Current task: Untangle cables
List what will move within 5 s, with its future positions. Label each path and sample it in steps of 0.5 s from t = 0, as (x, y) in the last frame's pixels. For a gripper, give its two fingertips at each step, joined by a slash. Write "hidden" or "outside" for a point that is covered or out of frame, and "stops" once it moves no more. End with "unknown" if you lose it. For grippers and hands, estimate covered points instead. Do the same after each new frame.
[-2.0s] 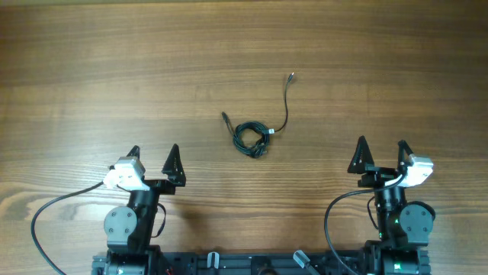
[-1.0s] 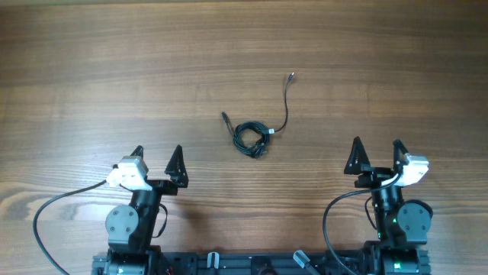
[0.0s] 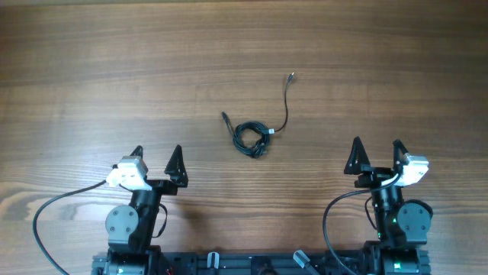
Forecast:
black coiled cable bundle: (255, 133) (255, 133) (255, 133) (255, 133) (255, 133) (255, 133) (255, 133) (255, 133) (260, 143) (231, 147) (231, 147)
robot's left gripper: (142, 146)/(178, 146) (148, 145)/(184, 148) (168, 141)/(200, 144) (170, 142)/(202, 145) (170, 135)/(201, 136) (199, 112)/(231, 112) (215, 122)/(238, 120) (225, 141)/(238, 138) (238, 147)/(239, 147) (199, 136)/(222, 143) (202, 146)/(235, 141)

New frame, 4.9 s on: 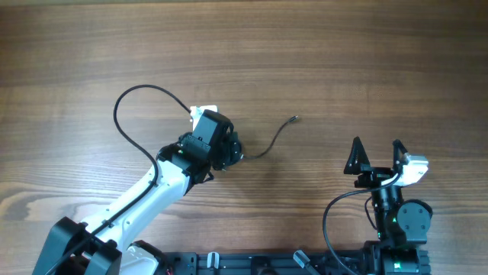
robot's left gripper: (200, 143)/(233, 141) (208, 161)/(241, 152) (209, 161)/(241, 153) (198, 155)/(231, 148) (196, 166)/(220, 151) (209, 156)/(210, 156) (200, 158)/(214, 149) (193, 160)/(217, 146) (150, 168)/(184, 149) (146, 172)/(180, 152) (149, 167)/(183, 148)

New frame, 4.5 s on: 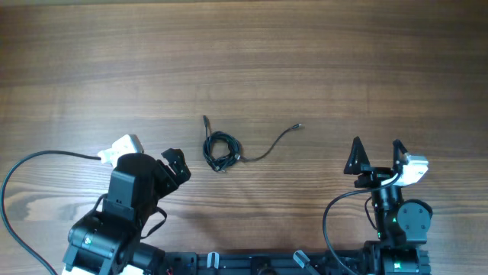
black coiled cable bundle: (229, 148) (229, 148) (229, 148) (229, 148) (229, 148) (229, 147) (230, 134) (230, 120) (249, 134) (250, 138) (253, 148)
robot's left gripper: (146, 172)/(180, 152) (149, 167)/(183, 148) (175, 152)/(206, 132) (181, 150)/(211, 131) (205, 154)/(235, 140) (195, 151)/(220, 142) (210, 143)/(210, 143) (211, 119)/(211, 119) (234, 125)/(234, 125) (237, 128)/(239, 128) (232, 116)/(246, 121)
robot's right gripper: (357, 138)/(394, 141) (357, 138)/(394, 141) (357, 138)/(394, 141) (357, 138)/(394, 141) (357, 138)/(394, 141) (357, 138)/(394, 141) (357, 138)/(394, 141) (341, 145)/(342, 145) (303, 137)/(307, 134) (262, 143)/(263, 143) (260, 152)/(260, 152)

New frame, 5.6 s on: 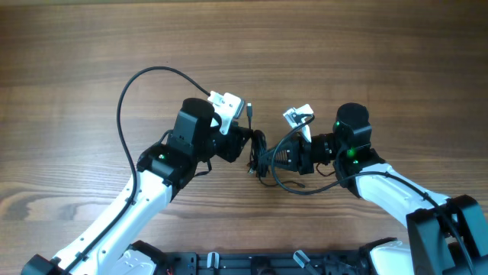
black coiled cable bundle: (258, 151) (265, 132) (257, 134) (261, 138) (265, 140) (265, 140) (271, 141) (271, 141) (242, 129) (232, 120) (230, 116)
robot's left gripper: (239, 125)/(252, 132) (188, 122)/(195, 120) (179, 126)/(192, 119) (178, 133)/(194, 124) (193, 137)/(208, 129) (234, 136)/(242, 135) (240, 135)/(250, 134) (250, 133)/(264, 136) (227, 126)/(228, 126) (214, 114)/(215, 114) (214, 109)/(214, 109)
robot's right gripper: (261, 159)/(261, 159) (262, 126)/(262, 126) (226, 112)/(226, 112) (269, 130)/(270, 130) (269, 125)/(297, 131) (270, 122)/(298, 130) (270, 122)/(298, 129) (270, 120)/(299, 127) (262, 133)/(286, 134) (250, 145)/(252, 139) (237, 149)/(250, 139)

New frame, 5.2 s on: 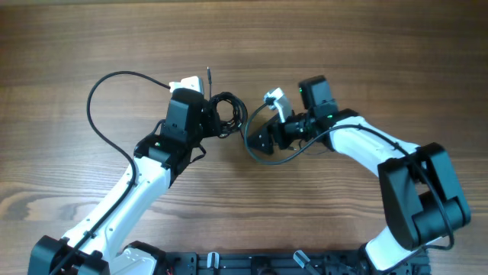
black coiled cable bundle: (229, 115) (238, 118) (250, 122) (257, 126) (252, 126) (240, 121) (232, 118) (232, 123) (240, 129) (246, 125) (235, 118)
robot's left gripper: (212, 109)/(213, 109) (216, 110)/(216, 110) (228, 109)/(229, 109) (251, 119)/(251, 119) (225, 111)/(225, 111) (217, 109)/(218, 109) (217, 109)/(218, 109) (215, 118)/(216, 118) (231, 122)/(232, 123) (240, 122)/(241, 122) (220, 112)/(221, 112)
robot's right gripper: (245, 143)/(261, 129) (258, 123)/(259, 122) (252, 119)/(252, 119) (258, 117)/(260, 116) (262, 135)/(279, 129) (273, 163)/(284, 153) (275, 169)/(282, 163) (256, 155)/(257, 155) (248, 120)/(248, 120) (249, 115)/(250, 115) (249, 122)/(256, 118)

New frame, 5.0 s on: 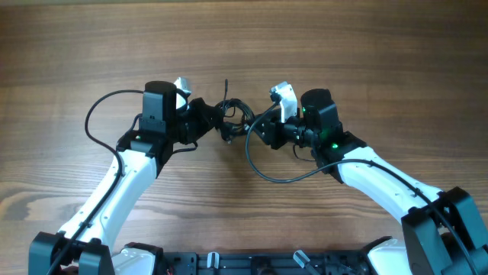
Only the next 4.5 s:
black coiled cable bundle: (235, 118) (213, 115) (220, 131) (225, 142) (221, 140) (212, 110) (223, 110) (226, 109) (230, 107) (225, 104)
robot's left gripper: (220, 112)/(221, 112) (198, 118)/(198, 117) (212, 130)/(211, 115) (209, 155)/(215, 141) (207, 150)/(207, 149) (213, 128)/(213, 127) (219, 128)/(219, 128) (226, 132)/(226, 131) (227, 132)/(227, 132) (224, 122)/(224, 121)
robot's right gripper: (249, 122)/(256, 118) (249, 140)/(272, 122) (245, 135)/(267, 114) (246, 139)/(269, 121) (249, 137)/(273, 123) (247, 140)/(259, 121) (231, 130)/(244, 103) (230, 114)/(241, 93) (233, 107)/(233, 106) (280, 112)/(293, 108)

